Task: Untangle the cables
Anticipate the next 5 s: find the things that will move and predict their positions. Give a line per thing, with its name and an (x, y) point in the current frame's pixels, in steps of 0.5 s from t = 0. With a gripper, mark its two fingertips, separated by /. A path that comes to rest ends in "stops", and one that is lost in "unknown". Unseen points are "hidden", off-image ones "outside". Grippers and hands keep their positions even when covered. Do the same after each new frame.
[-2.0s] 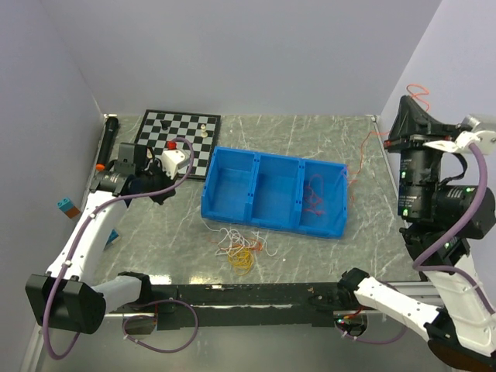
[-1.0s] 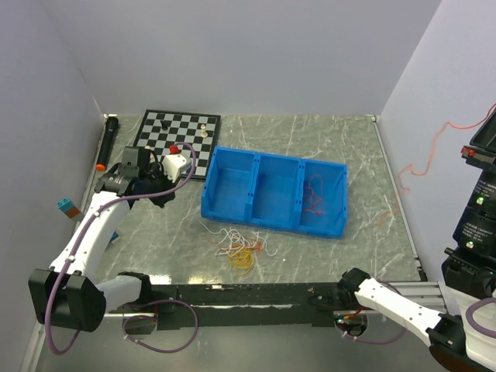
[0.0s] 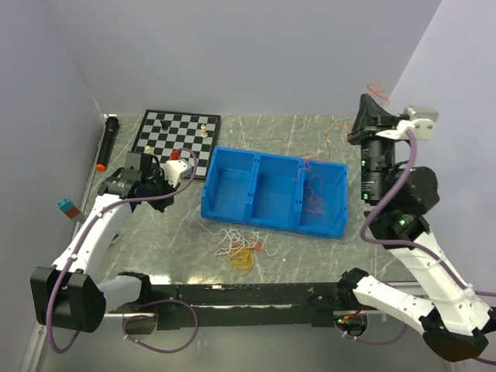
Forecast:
red cable: (338, 135) (338, 135) (364, 141) (351, 134) (379, 132) (363, 148) (345, 149) (329, 169) (322, 185) (320, 195) (320, 198)
robot's right gripper: (362, 93)/(362, 93) (364, 95)/(364, 95) (386, 87)/(386, 87) (369, 96)/(369, 96) (406, 68)/(406, 68) (397, 71)/(397, 71) (368, 90)/(368, 90) (350, 126)/(350, 126) (337, 168)/(337, 168) (319, 182)/(319, 182) (310, 172)/(323, 180)

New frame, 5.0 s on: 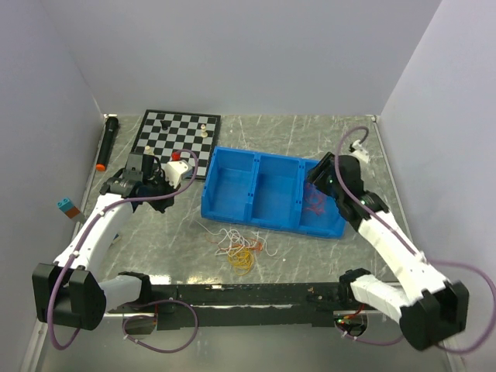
red cable: (244, 246) (244, 246) (244, 246) (244, 246) (246, 245) (264, 219) (301, 188) (309, 186) (313, 188) (314, 188) (317, 192)
white cable: (226, 235) (226, 235) (226, 235) (226, 235) (225, 235) (220, 232) (217, 229) (218, 229) (221, 227) stops
robot's left gripper: (174, 203)/(174, 203) (174, 203)/(174, 203) (176, 204)/(176, 204) (177, 206)/(177, 206) (176, 207)/(176, 207) (171, 217)/(171, 217) (167, 220)/(167, 220) (170, 213)/(170, 213) (174, 208)/(174, 208) (178, 198)/(178, 198) (179, 198)/(179, 198)
robot's right gripper: (310, 172)/(323, 180) (309, 183)/(322, 190) (263, 225)/(272, 222) (257, 245)/(266, 242) (260, 243)/(260, 243) (271, 223)/(271, 223) (327, 178)/(327, 178) (317, 168)/(317, 168) (336, 171)/(336, 171) (345, 162)/(345, 162) (319, 177)/(319, 177)

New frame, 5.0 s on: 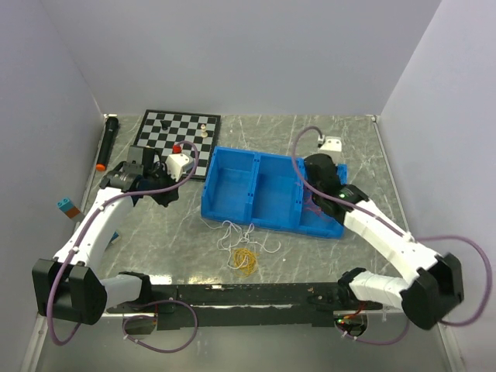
white cable: (222, 226) (222, 224) (217, 214) (212, 206) (204, 197) (199, 191) (198, 185) (197, 179) (195, 170) (211, 176) (228, 194)
white cable: (251, 240) (251, 240) (251, 240) (251, 240) (250, 241) (248, 244) (246, 245) (246, 244) (245, 237) (224, 199) (227, 204)
white cable: (234, 253) (234, 253) (234, 253) (234, 253) (234, 255) (234, 257) (234, 257) (234, 257) (235, 252) (218, 214) (218, 217)
yellow cable: (245, 260) (245, 260) (245, 260) (245, 260) (245, 260) (245, 260) (245, 260) (245, 260) (245, 260) (219, 227) (219, 225)
robot's left gripper: (179, 198)/(179, 198) (179, 194)/(179, 194) (183, 187)/(183, 187) (184, 179)/(184, 179) (169, 134)/(169, 134) (169, 137)/(169, 137) (164, 132)/(164, 132) (165, 130)/(165, 130) (166, 133)/(166, 133) (179, 164)/(180, 165) (193, 174)/(199, 183)
robot's right gripper: (320, 175)/(320, 175) (302, 179)/(323, 182) (278, 199)/(297, 195) (244, 237)/(260, 229) (227, 228)/(244, 218) (210, 219)/(225, 209) (221, 229)/(235, 219) (208, 226)/(222, 214) (212, 205)/(212, 205) (225, 153)/(225, 153) (221, 163)/(221, 163)

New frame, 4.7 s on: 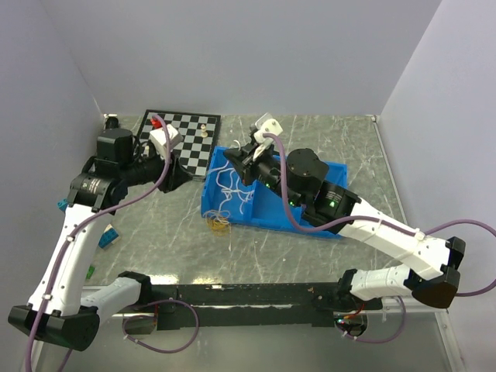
white cable: (229, 190) (226, 199) (223, 208) (220, 212) (216, 212) (215, 212) (219, 211) (212, 194) (202, 175) (186, 159) (163, 132)
white cable: (228, 200) (227, 209) (225, 217) (224, 223) (220, 225) (219, 229) (223, 234) (219, 224) (218, 216) (215, 225) (220, 234)
robot's left gripper: (189, 172)/(193, 176) (195, 174)/(203, 193) (208, 182)/(205, 208) (211, 179)/(208, 205) (211, 193)/(207, 208) (209, 202)/(208, 207) (210, 189)/(210, 189) (207, 162)/(207, 162) (197, 152)/(197, 152) (175, 108)/(175, 108) (143, 60)/(143, 60)
robot's right gripper: (225, 151)/(225, 151) (222, 180)/(222, 180) (215, 190)/(215, 190) (203, 197)/(203, 197) (192, 194)/(192, 194) (190, 195)/(193, 189) (232, 216)/(238, 196) (226, 222)/(241, 204) (212, 216)/(226, 200) (212, 238)/(222, 227) (225, 250)/(229, 247)

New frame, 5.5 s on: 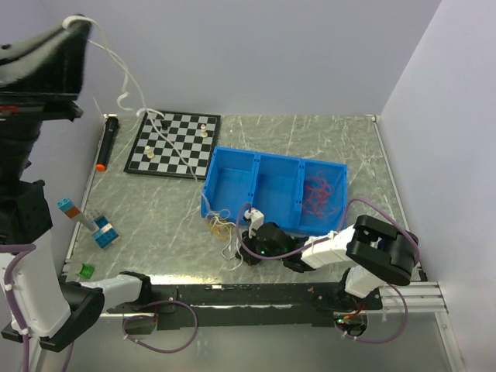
white cable: (141, 109) (130, 109) (201, 113) (225, 127) (245, 128) (262, 155) (272, 154) (298, 158) (288, 160) (274, 140) (280, 167)
white cable: (231, 248) (231, 260) (229, 253) (244, 256) (249, 261) stops
robot's left gripper: (88, 15)/(88, 15) outside (219, 61)/(219, 61) (233, 90)/(233, 90) (244, 76)/(244, 76) (283, 104)/(283, 104) (301, 98)/(301, 98) (303, 110)/(303, 110) (294, 106)/(294, 106) (289, 93)/(289, 93) (291, 124)/(291, 124)
robot's right gripper: (237, 254)/(237, 254) (245, 254)/(245, 254) (251, 229)/(251, 229) (266, 240)/(266, 240) (270, 256)/(270, 256) stops

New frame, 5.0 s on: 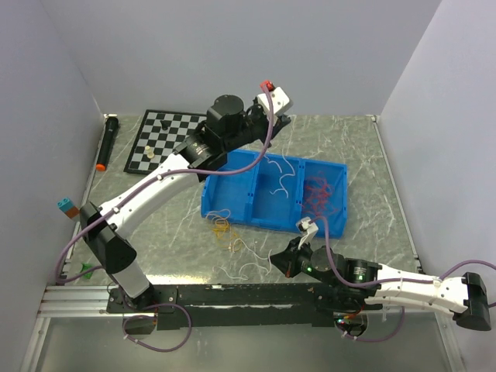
white cable: (281, 166) (276, 178) (276, 184) stops
white cable: (247, 263) (247, 263) (247, 263) (249, 259) (251, 260) (252, 261) (255, 260) (291, 234) (314, 203) (273, 184) (269, 177)
yellow cable: (223, 231) (223, 231) (223, 231) (225, 231) (230, 234) (232, 235) (233, 236) hidden (225, 229) stops
robot's left gripper: (291, 121)/(291, 121) (287, 139)/(288, 140) (275, 144)/(293, 160) (231, 185)/(235, 199) (228, 219)/(225, 242) (243, 234)/(239, 253) (239, 250)/(239, 251) (225, 254)/(225, 254) (220, 236)/(220, 236) (225, 216)/(225, 216) (221, 200)/(221, 200)
robot's right gripper: (269, 259)/(269, 259) (270, 258)/(270, 258) (270, 259)/(270, 259) (272, 248)/(272, 248) (277, 251)/(277, 251) (277, 252)/(277, 252) (282, 249)/(282, 249) (324, 219)/(324, 219) (325, 184)/(325, 184) (290, 146)/(290, 146) (284, 139)/(284, 139)

